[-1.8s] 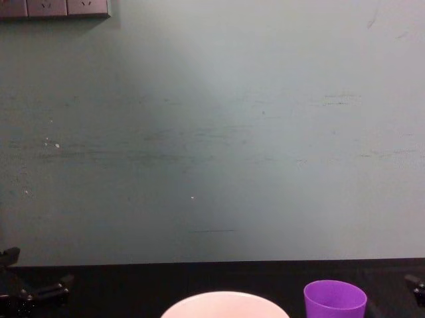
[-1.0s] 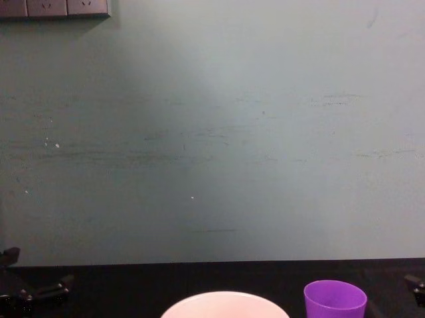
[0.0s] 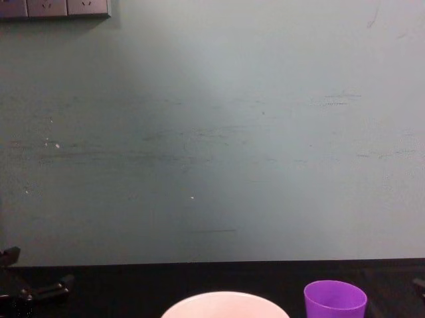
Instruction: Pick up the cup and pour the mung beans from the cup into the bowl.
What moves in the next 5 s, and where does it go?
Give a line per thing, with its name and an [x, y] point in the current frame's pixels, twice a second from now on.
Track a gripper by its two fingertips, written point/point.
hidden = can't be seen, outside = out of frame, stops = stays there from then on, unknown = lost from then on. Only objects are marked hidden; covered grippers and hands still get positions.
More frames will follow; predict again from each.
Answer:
purple cup: [335, 316] [335, 316] [335, 316] [335, 316] [335, 316] [333, 316] [332, 315] [331, 315] [331, 315] [334, 298] [340, 269]
robot's right gripper: [416, 285]/outside outside outside/[392, 316] outside/[363, 304] outside/[351, 292] outside/[347, 294] outside/[346, 294] [311, 316]/[342, 296] [311, 315]/[342, 296] [312, 315]/[342, 296] [320, 298]/[352, 280]

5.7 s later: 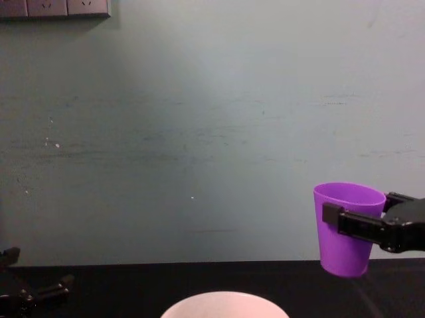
purple cup: [347, 228] [346, 216] [345, 197] [345, 174] [345, 152] stops
robot's right gripper: [326, 214]/[357, 200] [325, 202]/[356, 191] [325, 167]/[353, 156] [324, 129]/[352, 119] [324, 132]/[352, 122] stops

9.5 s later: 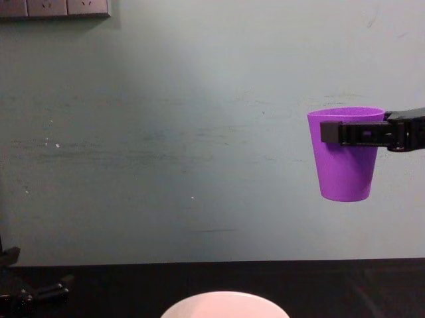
purple cup: [345, 153] [345, 153] [345, 153] [345, 153] [320, 185] [302, 215] [306, 236] [300, 245] [288, 247] [277, 248] [269, 250]
robot's right gripper: [324, 133]/[353, 123] [324, 133]/[353, 123] [324, 133]/[353, 123] [324, 133]/[353, 123] [306, 144]/[333, 135] [280, 210]/[305, 190] [286, 255]/[302, 215] [283, 265]/[287, 216] [281, 265]/[274, 215] [269, 275]/[253, 225] [263, 282]/[243, 232]

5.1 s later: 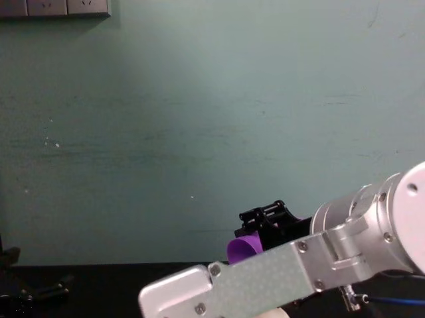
purple cup: [268, 250] [273, 247] [273, 244] [274, 239] [275, 231] [281, 219] [297, 208] [310, 207] [323, 234] [330, 255] [330, 258]
robot's right gripper: [264, 284]/[244, 234] [270, 285]/[245, 237] [273, 282]/[245, 235] [276, 273]/[243, 230] [275, 264]/[240, 224] [279, 254]/[247, 211] [292, 234]/[271, 184] [292, 232]/[294, 179] [301, 249]/[319, 204] [310, 261]/[333, 225] [308, 261]/[331, 224]

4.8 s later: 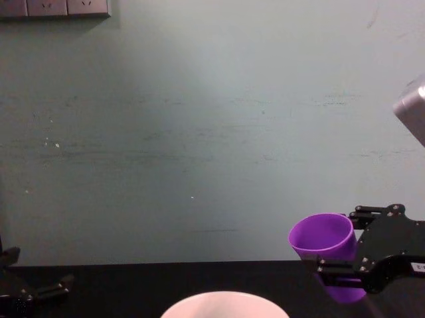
purple cup: [331, 257] [329, 258] [359, 270] [371, 289] [364, 305] [361, 310] [359, 312] [359, 314] stops
robot's right gripper: [309, 261]/[332, 224] [307, 262]/[330, 226] [337, 253]/[362, 228] [355, 273]/[380, 260] [346, 294]/[372, 280] [344, 300]/[370, 283] [343, 303]/[368, 286] [342, 305]/[367, 288] [342, 305]/[368, 288] [342, 305]/[368, 288] [338, 309]/[373, 285]

